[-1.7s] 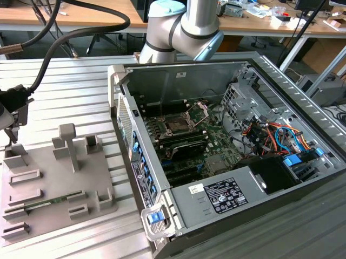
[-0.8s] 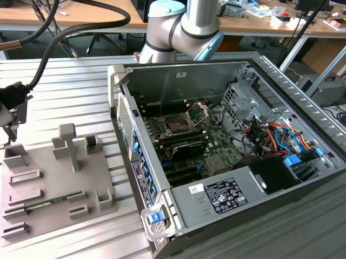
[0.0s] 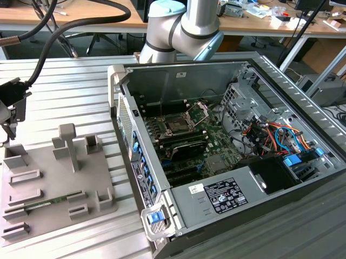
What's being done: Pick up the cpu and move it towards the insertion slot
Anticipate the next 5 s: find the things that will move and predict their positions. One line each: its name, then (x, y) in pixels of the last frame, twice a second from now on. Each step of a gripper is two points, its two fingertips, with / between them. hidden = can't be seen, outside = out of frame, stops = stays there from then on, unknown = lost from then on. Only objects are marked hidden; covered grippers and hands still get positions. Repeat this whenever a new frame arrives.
square silver CPU chip: (1, 140) (1, 144) (1, 147) (1, 148) (1, 148) (1, 148) (0, 147) (0, 146) (0, 145) stops
gripper: (10, 137)/outside (10, 141)/outside (10, 146)/outside (10, 148)/outside (10, 148)/outside (10, 147)/outside (9, 147)/outside (9, 146)/outside (8, 145)/outside stops

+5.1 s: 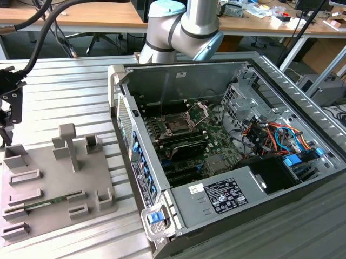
gripper: (7, 143)/outside (6, 142)/outside (5, 141)/outside (5, 140)/outside (4, 140)/outside (4, 139)/outside (3, 138)/outside (2, 136)/outside (1, 135)/outside (0, 134)/outside outside

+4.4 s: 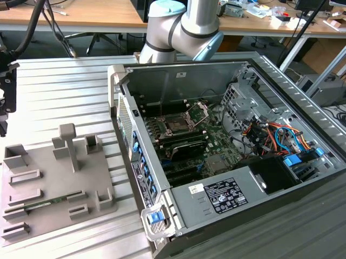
gripper: (0, 134)/outside outside outside outside outside outside outside outside outside outside outside

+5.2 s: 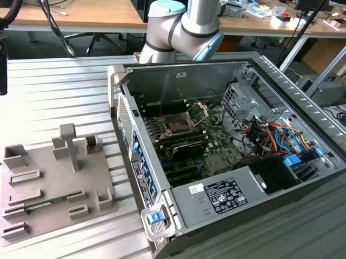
gripper: outside outside outside outside outside outside outside outside outside outside (3, 112)/outside

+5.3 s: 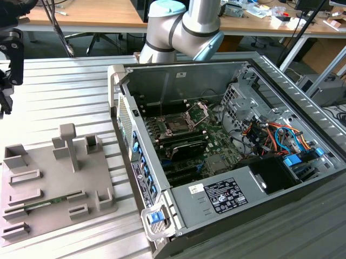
square silver CPU chip: hidden hidden hidden (2, 108) (6, 107) (9, 107) (13, 106) (16, 106) (19, 105) (23, 105) (28, 104)
gripper: (5, 112)/outside (10, 111)/outside (15, 111)/outside (19, 110)/outside (24, 109)/outside (27, 109)/outside (32, 109)/outside (35, 108)/outside (39, 108)/(0, 113) (43, 107)/(5, 113) (47, 107)/(9, 112)

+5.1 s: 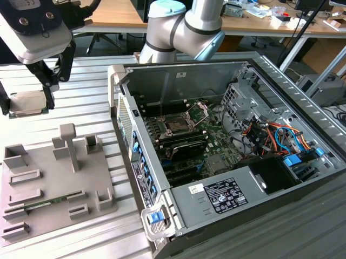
square silver CPU chip: (29, 104) (31, 104) (35, 103) (41, 103) (46, 102) (52, 102) (57, 101) (62, 100) (67, 100) (72, 99) (76, 98)
gripper: (47, 107)/(10, 112) (50, 106)/(13, 112) (55, 106)/(18, 111) (60, 105)/(24, 110) (65, 104)/(29, 110) (68, 104)/(34, 109) (74, 103)/(40, 108) (79, 103)/(45, 108) (83, 102)/(50, 107) (88, 102)/(55, 106) (92, 101)/(59, 106)

